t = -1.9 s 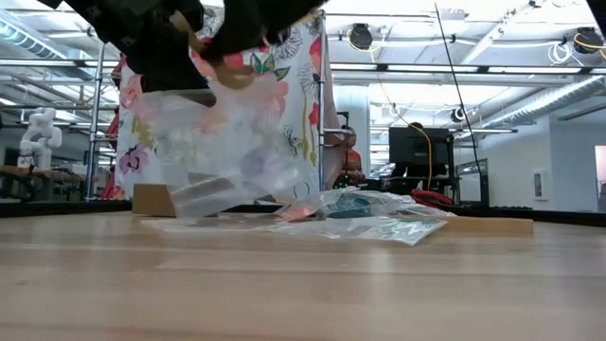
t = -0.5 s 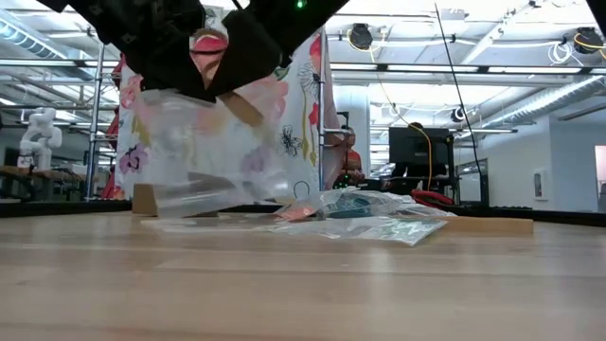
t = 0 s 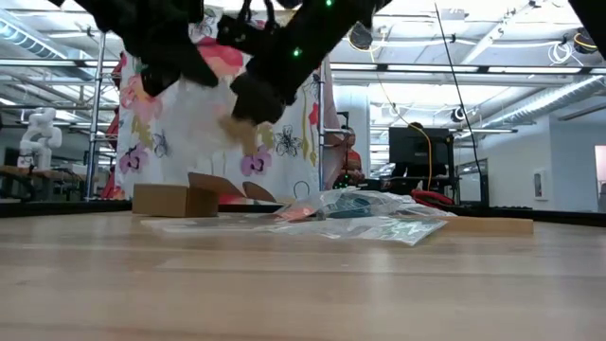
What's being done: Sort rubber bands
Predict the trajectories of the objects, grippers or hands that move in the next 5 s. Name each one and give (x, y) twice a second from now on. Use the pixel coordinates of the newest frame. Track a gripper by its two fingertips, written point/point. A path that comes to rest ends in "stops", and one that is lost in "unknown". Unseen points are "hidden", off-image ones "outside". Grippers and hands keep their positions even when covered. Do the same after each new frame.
clear zip bag: (197, 133) (189, 104) (188, 112) (186, 120) (189, 130) (199, 142) (166, 204) (163, 206) (168, 209) (175, 211) (178, 210)
wide tan rubber band: (239, 128) (223, 99) (226, 107) (230, 115) (235, 114) (244, 100) (204, 117) (194, 177) (197, 188) (217, 197) (208, 175)
empty clear zip bag: (223, 224) (223, 224) (223, 224) (223, 224) (223, 224) (223, 224) (223, 224) (224, 224) (236, 224) (257, 224) (265, 224)
robot's left gripper: (218, 84)/(218, 84) (223, 71)/(223, 71) (215, 98)/(215, 98) (217, 100)/(217, 100) (208, 111)/(208, 111) (217, 91)/(217, 91) (176, 195)/(176, 195) (173, 199)/(173, 199) (186, 191)/(186, 191) (187, 184)/(187, 184) (166, 213)/(166, 213)
robot's right gripper: (232, 128)/(232, 128) (207, 109)/(207, 109) (214, 94)/(214, 94) (216, 132)/(216, 132) (247, 103)/(247, 103) (249, 103)/(249, 103) (204, 118)/(204, 118) (178, 182)/(178, 182) (185, 212)/(185, 212) (226, 227)/(226, 227) (192, 172)/(192, 172)

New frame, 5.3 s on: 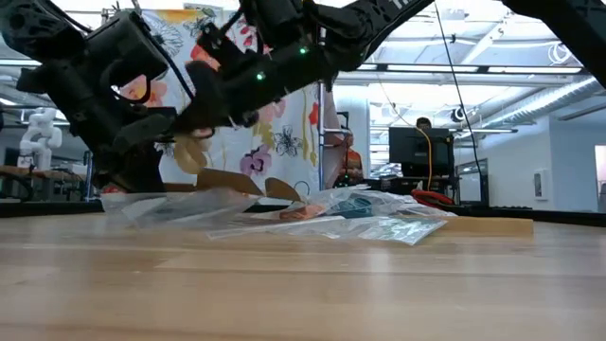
clear zip bag: (178, 208) (178, 208) (178, 208) (181, 206) (180, 206) (187, 204) (188, 204) (189, 197) (176, 179) (160, 162) (202, 174)
wide tan rubber band: (192, 150) (197, 161) (203, 172) (195, 172) (194, 167) (197, 162) (195, 175) (212, 185) (206, 181) (195, 165) (230, 164)
brown cardboard box: (204, 197) (207, 197) (210, 198) (210, 198) (210, 198) (210, 198) (210, 198) (204, 200) (191, 199) (179, 198) (183, 197)
empty clear zip bag: (265, 224) (265, 224) (265, 224) (265, 224) (265, 224) (265, 224) (265, 224) (259, 226) (247, 231) (248, 232) (266, 228)
robot's left gripper: (167, 214)/(167, 214) (169, 212)/(169, 212) (173, 210)/(173, 210) (181, 203)/(181, 203) (172, 211)/(172, 211) (182, 204)/(182, 204) (183, 201)/(183, 201) (195, 188)/(195, 188) (196, 184)/(196, 184) (192, 184)/(192, 184) (215, 155)/(215, 155)
robot's right gripper: (176, 126)/(176, 126) (195, 165)/(195, 165) (200, 165)/(200, 165) (186, 148)/(186, 148) (182, 152)/(182, 152) (189, 152)/(189, 152) (188, 161)/(188, 161) (206, 191)/(206, 191) (183, 192)/(183, 192) (161, 159)/(161, 159) (234, 231)/(234, 232)

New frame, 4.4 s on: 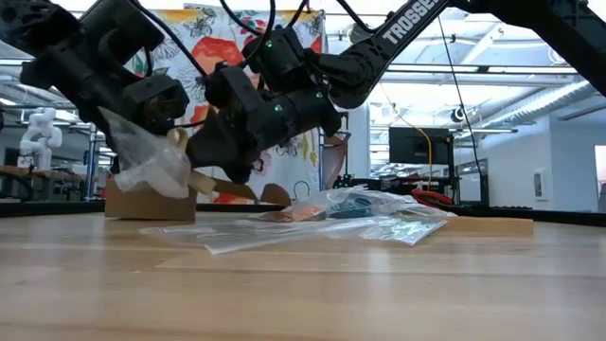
clear zip bag: (151, 159) (194, 172) (227, 179) (222, 161) (219, 146) (227, 149) (235, 152) (224, 168) (221, 164) (224, 157) (226, 153)
wide tan rubber band: (187, 166) (223, 164) (244, 151) (230, 128) (234, 129) (241, 134) (249, 139) (238, 156) (235, 154) (241, 152) (246, 162)
empty clear zip bag: (244, 233) (262, 229) (276, 225) stops
robot's left gripper: (193, 185)/(193, 185) (215, 154)/(215, 154) (214, 148)/(214, 148) (235, 110)/(235, 110) (240, 87)/(240, 87) (241, 86)/(241, 86) (237, 96)/(237, 96) (227, 124)/(227, 124) (227, 118)/(227, 118) (235, 93)/(235, 93) (237, 119)/(237, 119)
robot's right gripper: (161, 158)/(161, 158) (217, 218)/(217, 218) (248, 173)/(248, 173) (224, 129)/(224, 129) (257, 158)/(257, 158) (216, 121)/(216, 121) (251, 143)/(251, 144) (247, 116)/(256, 121) (252, 127)/(252, 125) (260, 141)/(258, 139) (249, 97)/(249, 97)

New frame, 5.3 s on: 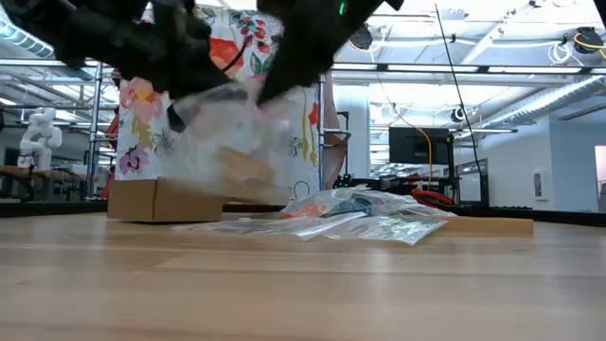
clear zip bag: (227, 147) (233, 155) (235, 160) (233, 166) stops
wide tan rubber band: (246, 172) (250, 191) (256, 196) (252, 202) (246, 205) (245, 205) (245, 205) (246, 205) (248, 205) (250, 205) (254, 202)
wide tan rubber band: (476, 225) (476, 225) (476, 225) (476, 225) (476, 225) (476, 225) (476, 225) (442, 203) (360, 139) (291, 58) (242, 50)
robot's left gripper: (245, 100)/(245, 100) (244, 104)/(244, 104) (240, 115)/(240, 115) (233, 127)/(233, 127) (233, 127)/(233, 127) (233, 127)/(233, 127) (233, 128)/(233, 128) (233, 128)/(233, 128) (232, 133)/(232, 133) (233, 133)/(233, 133) (236, 129)/(236, 129)
robot's right gripper: (255, 102)/(255, 102) (263, 111)/(263, 111) (255, 99)/(255, 100) (272, 61)/(272, 67) (393, 111)/(394, 113) (419, 188)/(424, 189) (414, 218)/(419, 217) (407, 225)/(407, 225) (322, 113)/(322, 113) (271, 36)/(271, 36) (216, 7)/(216, 7)

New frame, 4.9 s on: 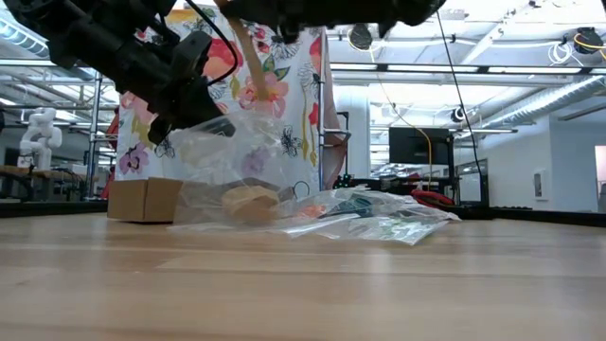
clear zip bag: (233, 170) (237, 160) (237, 164) (236, 163) (233, 156) (235, 154) (234, 155) (233, 156) (232, 158) (237, 157) (270, 144)
wide tan rubber band: (251, 205) (261, 194) (256, 199) (253, 197) (245, 188) (246, 186) (244, 188) (244, 191) (245, 194) (254, 193) (290, 176)
wide tan rubber band: (247, 49) (229, 54) (236, 68) (249, 112) (259, 143) (259, 140) (256, 140) (255, 143) (255, 146) (259, 146) (287, 133)
robot's left gripper: (234, 132)/(234, 132) (242, 119)/(242, 119) (240, 123)/(240, 123) (242, 121)/(242, 121) (250, 106)/(250, 106) (250, 104)/(250, 104) (250, 104)/(250, 104) (245, 115)/(245, 115) (245, 112)/(245, 112) (245, 113)/(246, 111) (249, 89)/(252, 76)
robot's right gripper: (224, 11)/(224, 11) (210, 27)/(210, 27) (218, 49)/(218, 49) (238, 102)/(238, 102) (255, 125)/(255, 125) (239, 106)/(241, 107) (273, 113)/(277, 111) (272, 111)/(273, 112) (267, 129)/(267, 125) (269, 127)/(269, 127) (308, 104)/(308, 104)

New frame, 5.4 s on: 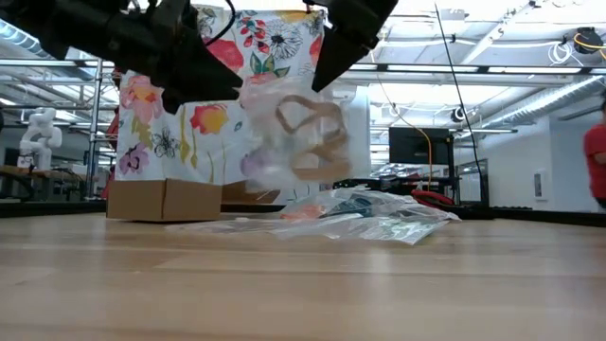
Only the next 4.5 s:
clear zip bag: (295, 134) (294, 126) (286, 117) (275, 128) (265, 138) (251, 150) (241, 160) (233, 170) stops
wide tan rubber band: (320, 163) (302, 156) (294, 150) (282, 164) (270, 179) (254, 193) (241, 204) (236, 207) stops
wide tan rubber band: (310, 123) (298, 117) (292, 110) (283, 129) (275, 148) (261, 163) (250, 173) (246, 183) stops
robot's left gripper: (240, 92)/(243, 81) (237, 95)/(240, 86) (238, 93)/(240, 85) (244, 74)/(244, 68) (237, 90)/(237, 89) (228, 107)/(228, 107) (225, 110)/(225, 110) (219, 127)/(219, 127) stops
robot's right gripper: (315, 90)/(315, 90) (306, 81)/(306, 81) (299, 72)/(299, 72) (293, 67)/(293, 67) (317, 107)/(318, 107) (368, 119)/(369, 120) (347, 104)/(352, 113) (240, 99)/(246, 102) (209, 96)/(217, 99) (212, 100)/(216, 102)

